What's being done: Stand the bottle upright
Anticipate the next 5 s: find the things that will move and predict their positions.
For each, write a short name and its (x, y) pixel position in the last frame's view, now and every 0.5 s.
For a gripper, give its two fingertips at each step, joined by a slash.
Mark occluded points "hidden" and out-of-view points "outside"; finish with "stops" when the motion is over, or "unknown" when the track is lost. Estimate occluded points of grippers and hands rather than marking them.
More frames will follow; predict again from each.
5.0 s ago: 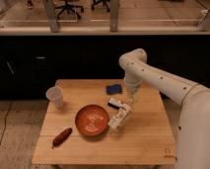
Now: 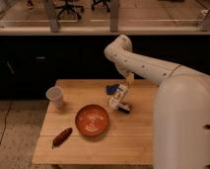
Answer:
clear plastic bottle with white label: (119, 95) (119, 95) (119, 95) (118, 96) (118, 96) (118, 96) (118, 95) (117, 95) (118, 94) (121, 93) (126, 90)
robot's right gripper: (128, 79)/(127, 77) (128, 78)/(126, 77) (127, 78)/(126, 77) (127, 78)/(126, 77) (126, 79)/(125, 77) (126, 79)/(124, 77) (125, 78)/(124, 77) (125, 78)/(124, 77) (126, 78)/(125, 77) (129, 76)/(128, 75) (134, 73)/(133, 72)

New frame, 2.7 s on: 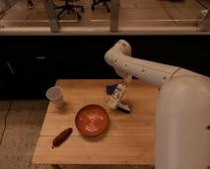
clear plastic bottle with white label: (118, 96) (117, 95) (117, 95) (119, 94) (123, 92) (128, 89) (132, 87) (132, 87) (131, 87) stops
robot's right gripper: (126, 78)/(124, 77) (125, 78)/(124, 77) (125, 78)/(124, 77) (127, 77)/(126, 76) (131, 75)/(130, 73) (136, 72)/(135, 70) (140, 70)/(139, 68) (140, 71)/(139, 70) (139, 71)/(138, 70) (138, 73)/(137, 71) (136, 74)/(135, 72)

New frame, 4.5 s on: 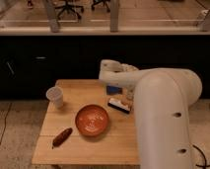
robot's right gripper: (138, 73)/(137, 71) (136, 74)/(135, 72) (135, 75)/(134, 74) (135, 75)/(134, 73) (135, 75)/(134, 73) (135, 75)/(134, 73) (135, 75)/(134, 73) (139, 79)/(131, 69) (139, 84)/(126, 69) stops

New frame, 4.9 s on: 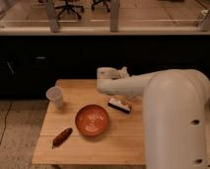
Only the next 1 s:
robot's right gripper: (139, 85)/(126, 69) (142, 82)/(130, 65) (149, 81)/(139, 64)

